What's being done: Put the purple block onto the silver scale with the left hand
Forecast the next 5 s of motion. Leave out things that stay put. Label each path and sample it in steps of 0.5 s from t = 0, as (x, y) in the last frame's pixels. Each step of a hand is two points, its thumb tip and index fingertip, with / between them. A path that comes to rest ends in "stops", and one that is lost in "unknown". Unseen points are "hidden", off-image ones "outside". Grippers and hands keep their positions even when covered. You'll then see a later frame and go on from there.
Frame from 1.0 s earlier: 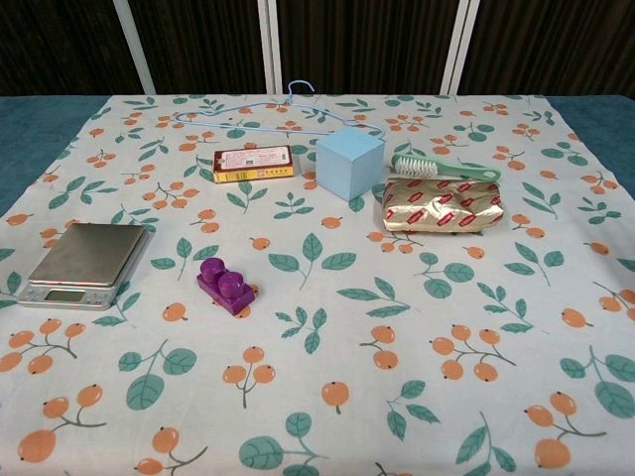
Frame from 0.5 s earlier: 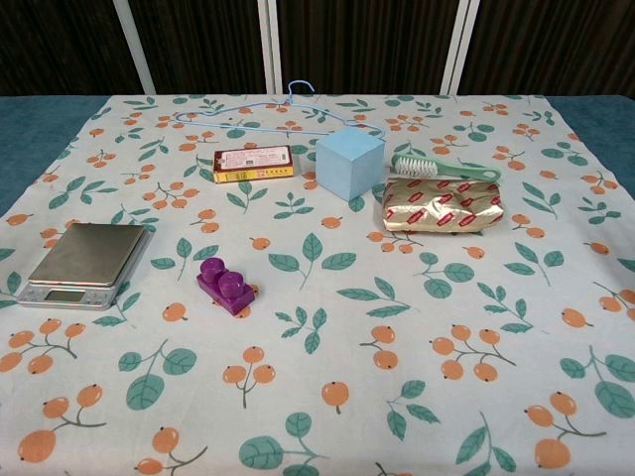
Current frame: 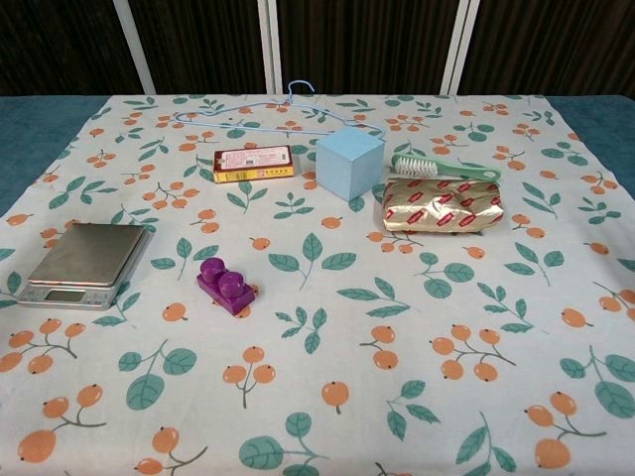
purple block: (226, 287) (226, 287) (226, 287) (226, 287) (226, 287) (226, 287) (221, 281) (175, 238) (76, 215) (66, 233) (76, 237)
left robot hand: outside (0, 183)/(37, 74) (81, 241)/(171, 157) (161, 278)/(232, 216) (207, 298)/(263, 249) (217, 300)/(256, 267) (216, 296)/(244, 268) (171, 254)/(195, 226) (74, 230)/(96, 200) (60, 242)/(86, 207) (53, 219)/(102, 149)

